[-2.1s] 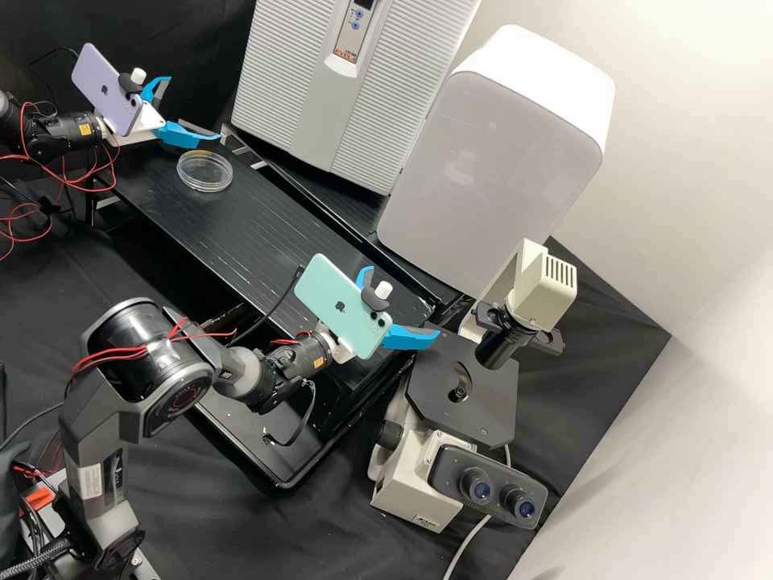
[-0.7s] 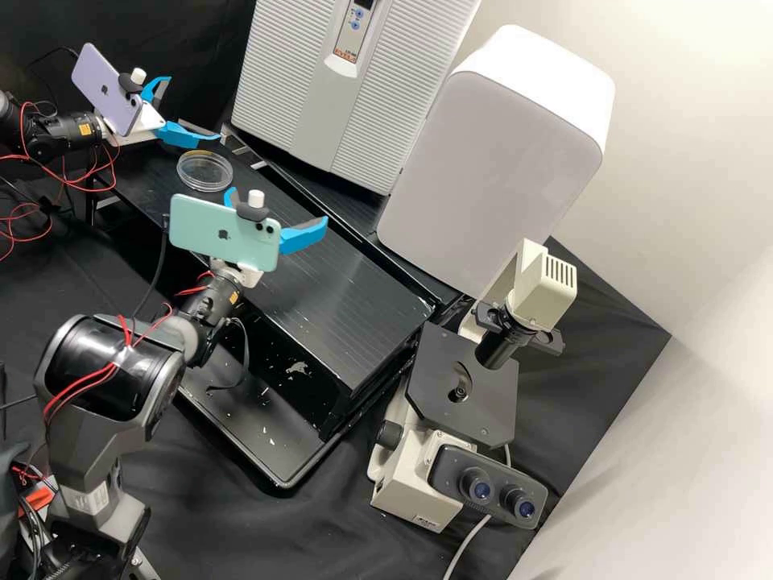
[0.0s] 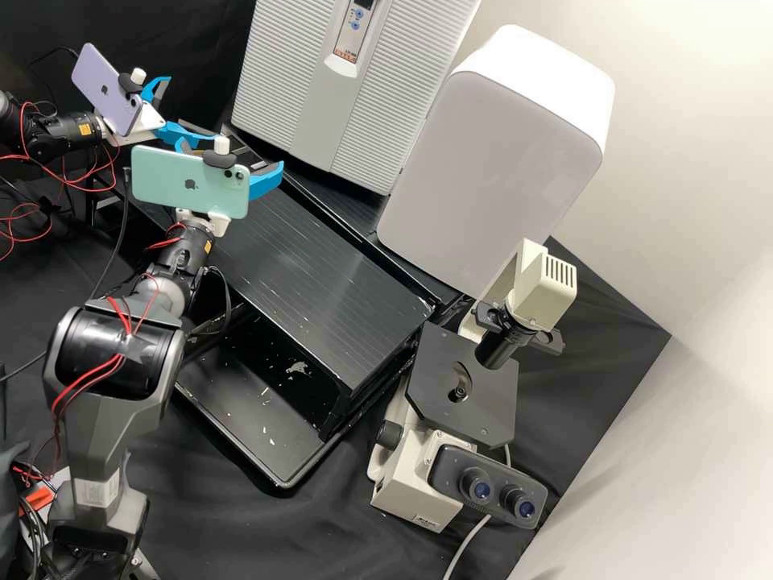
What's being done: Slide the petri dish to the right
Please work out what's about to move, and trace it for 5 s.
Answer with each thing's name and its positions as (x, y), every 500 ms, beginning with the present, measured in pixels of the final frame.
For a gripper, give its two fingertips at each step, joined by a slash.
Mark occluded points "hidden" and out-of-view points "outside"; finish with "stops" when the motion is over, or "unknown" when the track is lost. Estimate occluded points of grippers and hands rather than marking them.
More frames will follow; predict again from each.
robot's right gripper: (283, 167)/(184, 140) (264, 178)/(170, 147) (264, 192)/(174, 159) (271, 183)/(185, 153) (272, 180)/(186, 155) (271, 176)/(184, 155) (258, 164)/(168, 150) (243, 168)/(151, 157) (245, 180)/(155, 156) (248, 187)/(160, 157) (238, 181)/(172, 159)

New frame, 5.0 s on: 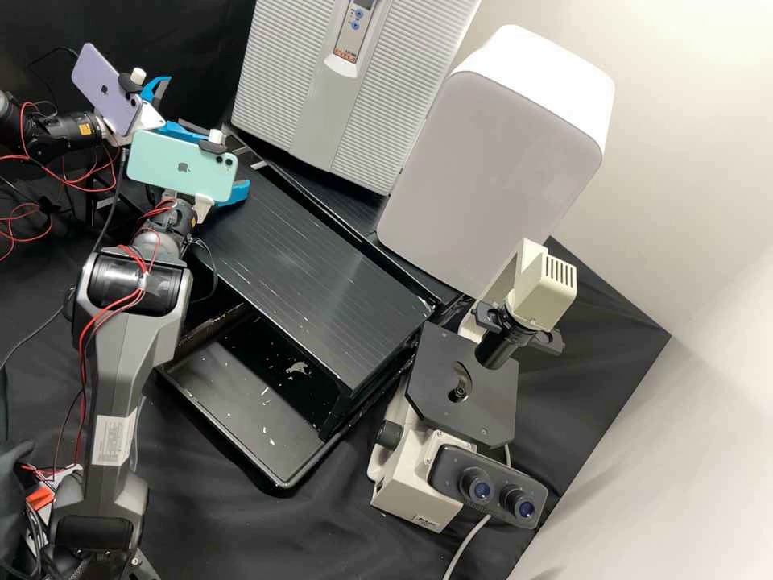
clear petri dish: hidden hidden hidden hidden hidden (245, 223) (308, 264) (323, 277) (333, 285) (340, 291) (342, 293)
robot's right gripper: (238, 181)/(172, 159) (239, 180)/(173, 158) (244, 180)/(179, 159) (245, 180)/(179, 159) (248, 205)/(181, 187) (281, 242)/(216, 220) (342, 297)/(286, 261) (354, 306)/(297, 272) (366, 315)/(310, 281) (372, 325)/(316, 287) (380, 335)/(306, 284)

